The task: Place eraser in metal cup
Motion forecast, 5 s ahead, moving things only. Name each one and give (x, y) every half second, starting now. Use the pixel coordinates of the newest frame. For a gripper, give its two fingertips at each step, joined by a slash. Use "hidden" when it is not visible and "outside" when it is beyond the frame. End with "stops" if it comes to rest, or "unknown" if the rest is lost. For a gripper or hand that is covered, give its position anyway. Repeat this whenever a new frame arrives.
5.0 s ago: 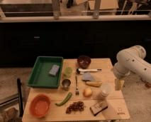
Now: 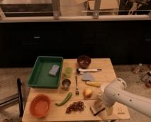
robot gripper: (97, 107)/(109, 115) (97, 107)/(109, 115) (97, 107)/(108, 115) (97, 107)/(108, 115) (98, 107)/(108, 115) (98, 107)/(108, 115) (98, 107)/(107, 115) (99, 108)/(107, 114) stops

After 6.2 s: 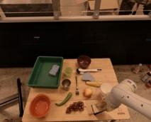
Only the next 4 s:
rectangular whiteboard eraser: (101, 108) (99, 105) (98, 103) (97, 101) (95, 99) (94, 97) (93, 94) (91, 92) (91, 91)
robot gripper: (100, 105)/(105, 111) (98, 103)/(103, 109) (97, 101)/(102, 106) (96, 98)/(101, 104) (94, 96)/(100, 102) (93, 94)/(98, 99) (92, 91)/(97, 97) (90, 89)/(96, 95) (90, 88)/(95, 94)

